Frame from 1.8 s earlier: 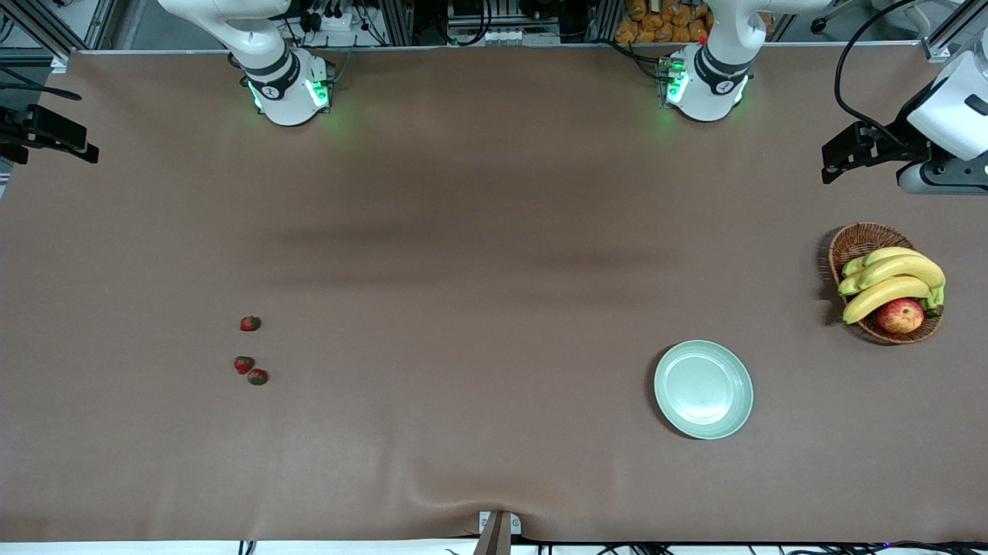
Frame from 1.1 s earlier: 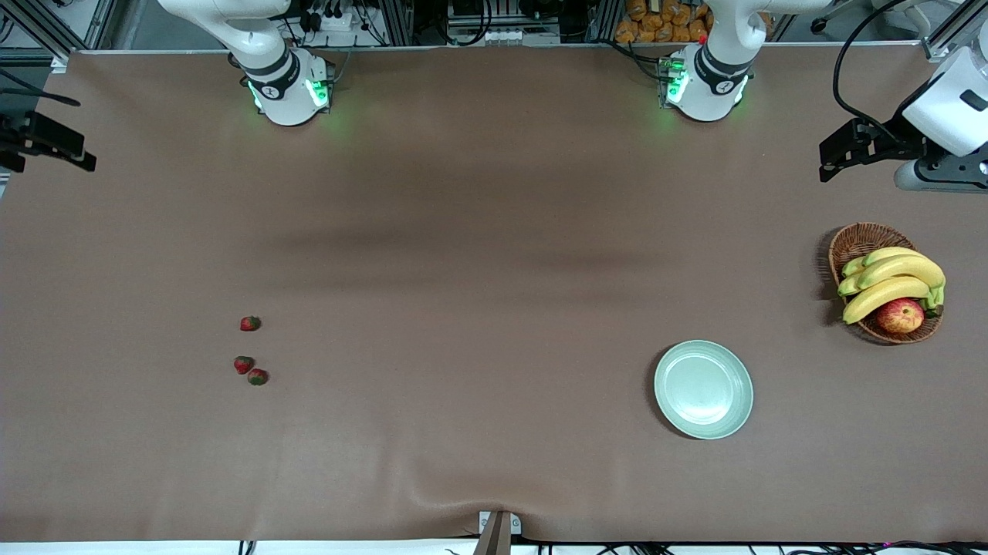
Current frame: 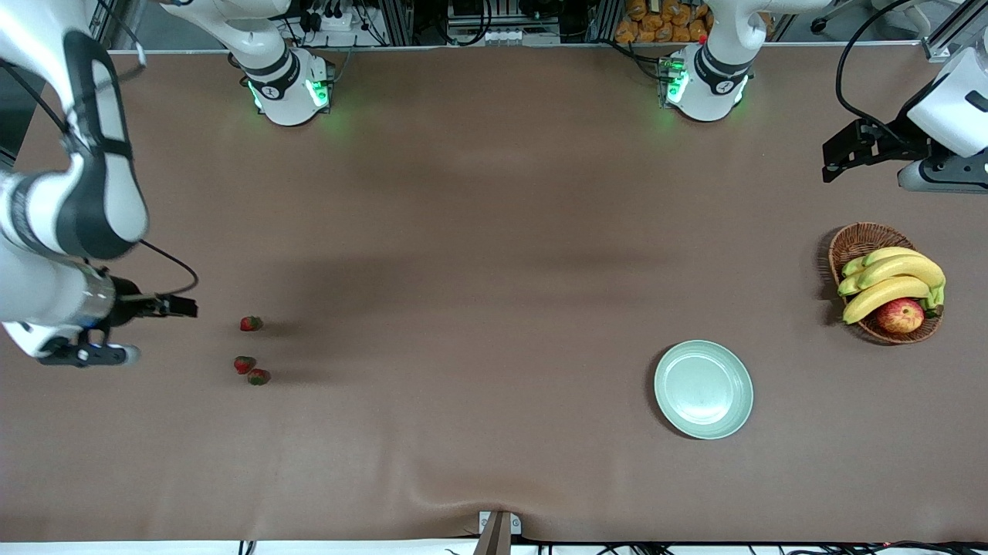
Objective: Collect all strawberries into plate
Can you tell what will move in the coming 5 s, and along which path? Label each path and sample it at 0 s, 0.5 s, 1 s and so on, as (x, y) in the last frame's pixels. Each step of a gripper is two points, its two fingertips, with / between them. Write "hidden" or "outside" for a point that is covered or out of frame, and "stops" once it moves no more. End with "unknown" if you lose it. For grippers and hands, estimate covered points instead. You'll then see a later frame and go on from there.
robot's left gripper: (827, 177)/(896, 180) (827, 177)/(896, 180) (827, 177)/(896, 180) (827, 177)/(896, 180) (827, 177)/(896, 180) (827, 177)/(896, 180) (827, 178)/(897, 180) (827, 178)/(897, 180) (828, 178)/(897, 180) (828, 181)/(897, 184) (815, 206)/(880, 208)
robot's right gripper: (146, 312)/(194, 312) (197, 322)/(239, 322) (218, 330)/(258, 329) (226, 323)/(265, 321) (228, 322)/(264, 321) (235, 323)/(262, 322) (237, 325)/(259, 325) (238, 331)/(254, 330) (251, 364)/(268, 362) (370, 338)/(386, 337) (446, 296)/(461, 292)

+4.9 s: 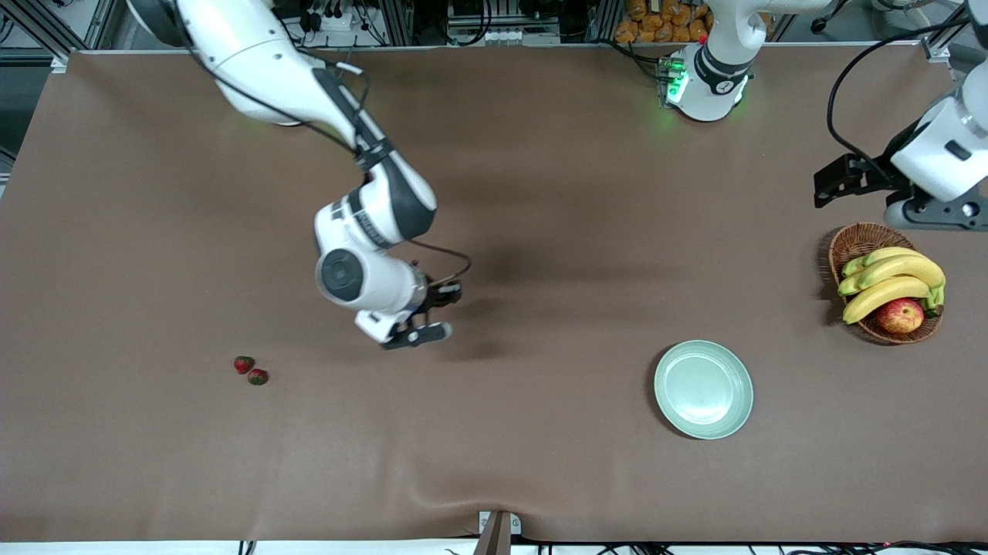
robot's left gripper: (818, 203)/(884, 206) (764, 248)/(821, 248) (647, 294)/(698, 290) (586, 317)/(631, 304) (526, 325)/(562, 303) (477, 298)/(507, 273) (482, 314)/(502, 282) (481, 313)/(501, 283) (485, 307)/(493, 296) (530, 340)/(538, 327) (674, 394)/(680, 380)
robot's right gripper: (439, 301)/(455, 297) (478, 269)/(493, 263) (483, 280)/(500, 274) (475, 297)/(511, 284) (395, 290)/(441, 277) (235, 294)/(279, 290) (172, 329)/(216, 329) (196, 368)/(239, 367) (199, 381)/(242, 370) (210, 378)/(250, 360) (215, 373)/(253, 353)

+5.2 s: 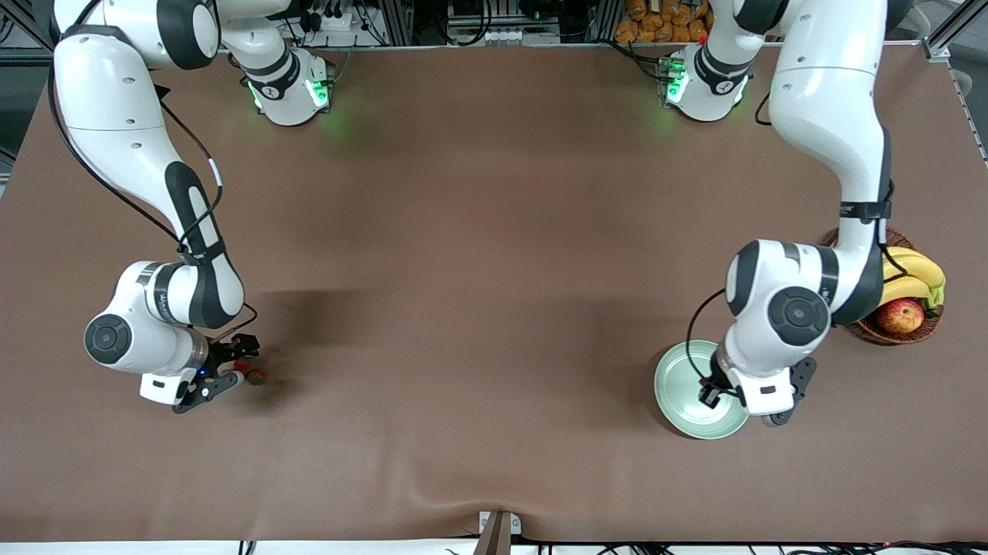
red strawberry: (244, 364) (244, 364) (244, 364) (231, 373) (324, 360) (419, 328) (470, 298) (485, 292) (491, 294) hidden hidden
robot's left gripper: (706, 394)/(713, 380) (730, 387)/(739, 375) (721, 387)/(732, 374) (718, 403)/(745, 373) (738, 395)/(766, 362) (696, 374)/(730, 344) (675, 366)/(709, 337) (644, 357)/(678, 329) (584, 335)/(616, 307) (498, 317)/(532, 294) (459, 303)/(494, 285)
robot's right gripper: (216, 373)/(253, 352) (224, 371)/(253, 354) (235, 367)/(247, 359) (221, 382)/(234, 374) (294, 385)/(308, 377) (418, 331)/(430, 323) (472, 291)/(482, 283) (476, 291)/(490, 280) (441, 324)/(475, 301) (335, 365)/(373, 352) (236, 370)/(273, 362)

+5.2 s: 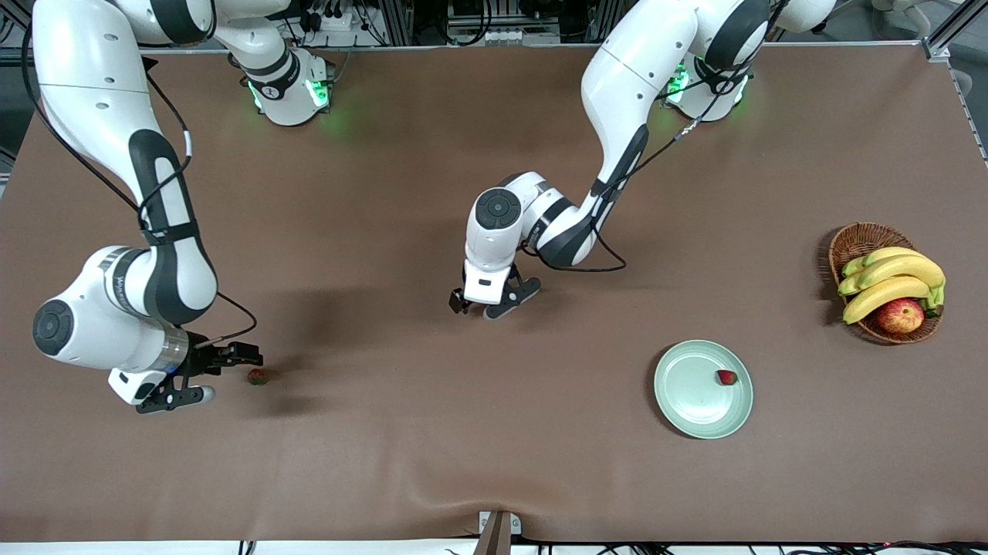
robot's left gripper: (463, 309)/(495, 288) (465, 311)/(493, 288) (476, 305)/(486, 297) (537, 337)/(546, 326) (659, 375)/(666, 362) (705, 379)/(712, 367) (698, 386)/(715, 360) (704, 379)/(731, 347) (701, 368)/(732, 339) (680, 360)/(714, 334) (613, 338)/(649, 316)
robot's right gripper: (220, 370)/(259, 361) (220, 385)/(260, 377) (231, 383)/(270, 375) (239, 382)/(272, 375) (252, 380)/(265, 377) (262, 391)/(276, 387) (307, 374)/(321, 368) (394, 341)/(407, 335) (470, 293)/(482, 286) (467, 298)/(482, 290) (428, 333)/(465, 312)

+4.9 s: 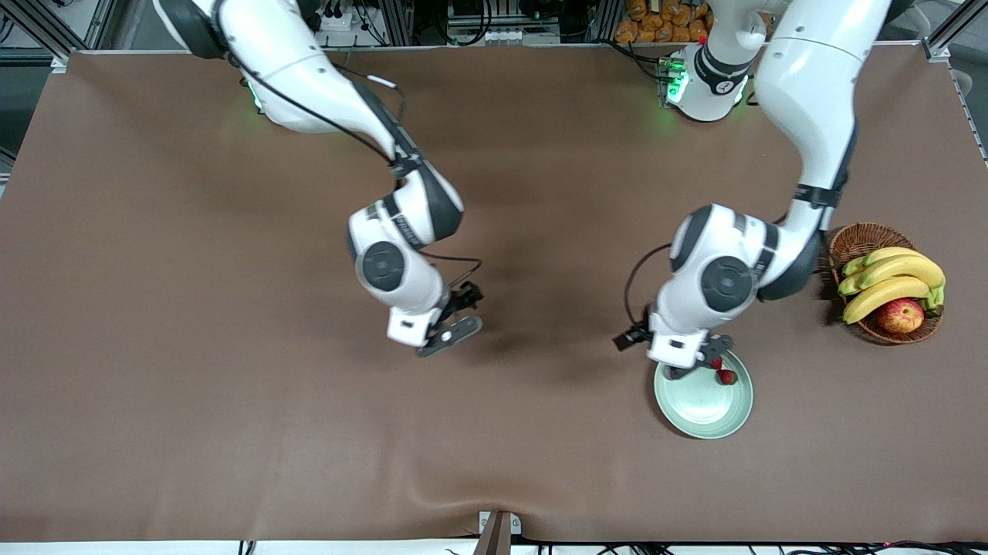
robot's left gripper: (623, 342)/(659, 320) (527, 318)/(559, 292) (464, 305)/(495, 282) (450, 309)/(484, 292) (446, 311)/(481, 295) (447, 310)/(480, 295) (455, 306)/(468, 300) (500, 336)/(512, 327) (598, 372)/(607, 359) (664, 380)/(673, 368) (691, 383)/(703, 367)
robot's right gripper: (436, 326)/(472, 306) (314, 333)/(360, 312) (177, 303)/(230, 288) (93, 232)/(147, 222) (44, 213)/(100, 209) (4, 202)/(68, 201) (16, 182)/(78, 182) (12, 169)/(76, 171) (5, 165)/(71, 166) (3, 147)/(70, 148) (4, 147)/(70, 147)

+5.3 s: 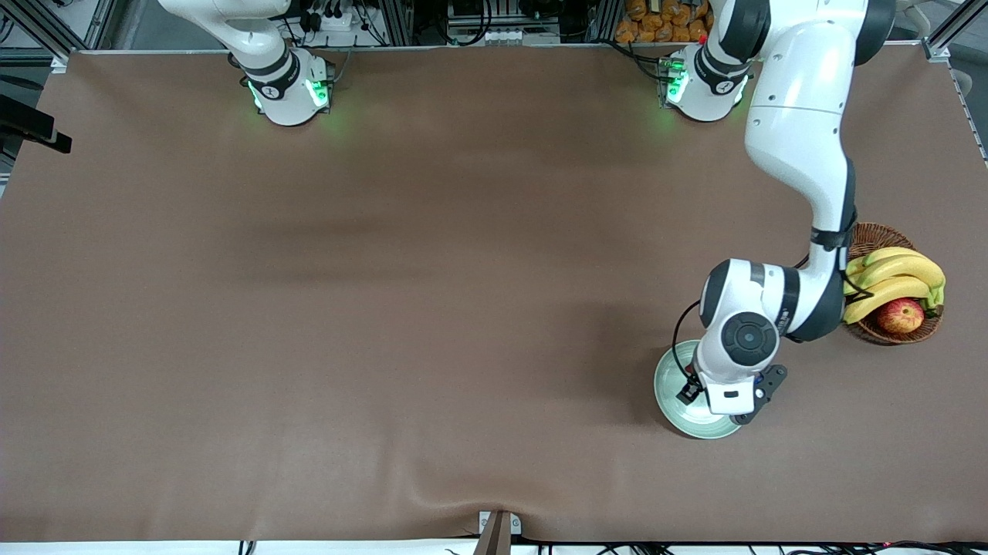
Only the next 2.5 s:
robot's left gripper: (689, 391)/(713, 362) (767, 372)/(805, 339) (800, 302)/(850, 278) (819, 222)/(882, 215) (836, 176)/(904, 179) (835, 170)/(906, 175)
robot's right gripper: (8, 147)/(70, 147) outside/(57, 145) outside/(41, 141) outside/(53, 141) stops

